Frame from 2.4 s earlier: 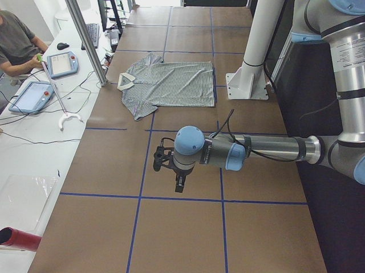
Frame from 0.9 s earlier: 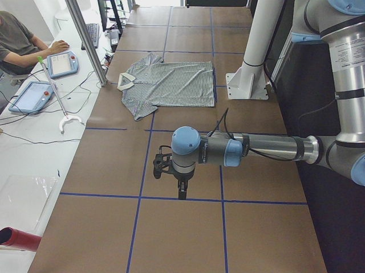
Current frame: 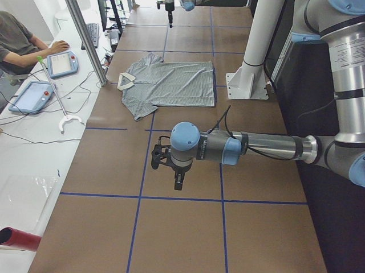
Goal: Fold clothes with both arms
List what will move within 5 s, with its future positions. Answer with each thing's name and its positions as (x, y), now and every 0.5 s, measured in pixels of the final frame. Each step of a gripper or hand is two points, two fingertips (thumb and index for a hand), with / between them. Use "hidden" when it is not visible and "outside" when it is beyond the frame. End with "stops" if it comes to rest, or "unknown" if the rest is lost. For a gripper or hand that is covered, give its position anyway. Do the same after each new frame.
robot's left gripper: (178, 185)/(181, 165) (175, 178)/(179, 159) (174, 177)/(179, 157) (173, 176)/(178, 157) (173, 177)/(179, 157) (174, 177)/(179, 157) (174, 177)/(179, 157) (173, 176)/(179, 156) (162, 169)/(168, 150) (143, 140)/(148, 125) (136, 126)/(135, 113)
robot's right gripper: (171, 30)/(171, 26) (154, 50)/(157, 45) (149, 55)/(152, 52) (149, 57)/(153, 53) (151, 56)/(151, 56) (149, 60)/(149, 60) (146, 67)/(146, 67) (143, 68)/(143, 68) (139, 66)/(145, 63) (149, 54)/(156, 52) (157, 48)/(163, 46)

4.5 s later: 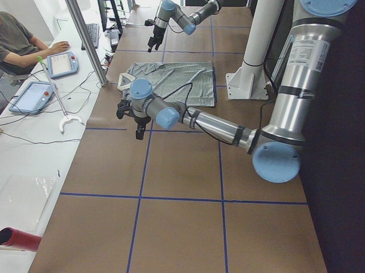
robot's left gripper: (141, 138)/(146, 123) (136, 125)/(135, 112) (139, 117)/(137, 107) (137, 119)/(136, 111) (138, 121)/(137, 114) (138, 121)/(137, 116) (137, 117)/(137, 117) (139, 102)/(139, 102) (143, 91)/(143, 91) (140, 89)/(140, 89) (141, 90)/(141, 89)
robot's right gripper: (150, 53)/(157, 51) (158, 47)/(163, 46) (159, 48)/(164, 46) (159, 48)/(165, 46) (159, 48)/(165, 47) (159, 48)/(165, 47) (159, 48)/(165, 47) (159, 49)/(165, 47) (160, 49)/(166, 48) stops

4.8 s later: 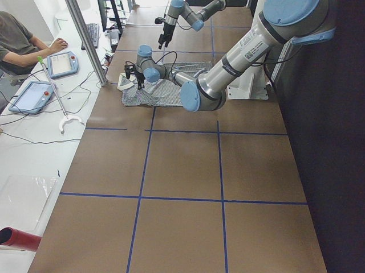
robot's left gripper: (140, 89)/(140, 89) (148, 90)/(147, 85) (165, 88)/(163, 80) (168, 89)/(166, 80) (169, 89)/(167, 81) (169, 90)/(168, 81) (172, 89)/(170, 81) (201, 96)/(198, 88) (215, 107)/(212, 100) stops
robot's right gripper: (161, 50)/(166, 49) (167, 54)/(173, 52) (193, 64)/(199, 60) (207, 66)/(213, 63) (208, 64)/(213, 61) (209, 65)/(211, 63) (210, 63)/(210, 63) stops

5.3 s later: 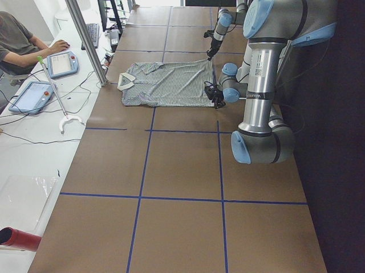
striped polo shirt: (168, 84) (169, 84) (169, 83) (171, 82) (176, 81) (172, 82) (167, 83) (163, 83) (160, 83) stops
human hand on the right: (62, 43)/(70, 46) (63, 43)/(70, 46) (63, 44)/(71, 46) (64, 44)/(71, 46) (64, 44)/(72, 46) (64, 44)/(72, 46) (64, 44)/(72, 46) (64, 44)/(71, 46) (63, 43)/(70, 45) (51, 51)/(57, 53) (30, 68)/(33, 71)
robot's left gripper: (216, 109)/(213, 103) (215, 108)/(213, 103) (213, 103)/(213, 103) (218, 92)/(218, 92) (228, 88)/(228, 88) (211, 82)/(211, 82) (179, 88)/(179, 88) (157, 97)/(157, 97) (148, 98)/(148, 98) (146, 101)/(146, 101) (145, 102)/(145, 102)
robot's right gripper: (210, 61)/(210, 61) (210, 61)/(210, 61) (210, 61)/(210, 61) (214, 57)/(214, 57) (219, 53)/(219, 52) (206, 49)/(206, 49) (179, 52)/(179, 52) (159, 53)/(159, 53) (153, 57)/(153, 56) (151, 59)/(151, 59) (149, 59)/(150, 59)

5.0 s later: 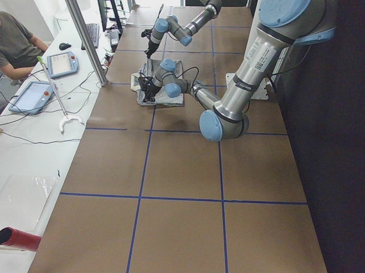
striped polo shirt: (160, 84) (160, 84) (160, 84) (160, 84) (160, 84) (160, 84) (160, 84) (160, 84) (160, 84) (161, 84) (174, 80)
human hand on the right: (30, 68)/(33, 71) (29, 69)/(33, 71) (29, 70)/(32, 72) (28, 71)/(31, 73) (27, 72)/(31, 74) (27, 72)/(30, 75) (25, 75)/(29, 78) stops
robot's left gripper: (145, 102)/(145, 102) (144, 102)/(144, 102) (144, 102)/(144, 100) (145, 95)/(144, 93) (147, 92)/(146, 89) (147, 94)/(146, 90) (147, 95)/(146, 91) (147, 95)/(146, 92) (147, 95)/(146, 92) (147, 94)/(146, 91) (150, 89)/(149, 86)
robot's right gripper: (149, 59)/(150, 59) (149, 60)/(149, 60) (149, 61)/(149, 60) (152, 59)/(154, 58) (166, 55)/(170, 54) (173, 60)/(179, 58) (176, 63)/(182, 61) (177, 64)/(182, 62) (179, 63)/(180, 63) (184, 61)/(184, 61) (208, 58)/(208, 57)

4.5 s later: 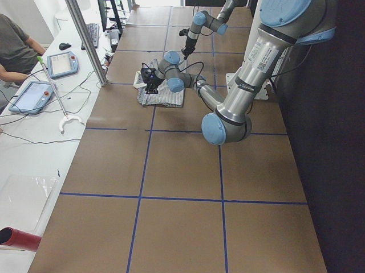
striped polo shirt: (161, 84) (175, 80) (190, 76) (201, 73) (202, 73) (202, 73) (202, 73) (202, 73) (201, 74) (201, 74) (191, 80)
robot's left gripper: (147, 94)/(146, 91) (151, 88)/(150, 85) (163, 83)/(162, 77) (178, 88)/(176, 79) (191, 97)/(188, 89) (198, 99)/(195, 92) (202, 100)/(200, 94) (201, 100)/(199, 95) (200, 99)/(200, 98) (199, 99)/(199, 99) (180, 95)/(180, 95)
robot's right gripper: (186, 60)/(186, 60) (211, 57)/(211, 57) (232, 59)/(232, 58) (233, 59)/(237, 54) (213, 51)/(220, 46) (204, 52)/(211, 48) (202, 53)/(210, 49) stops

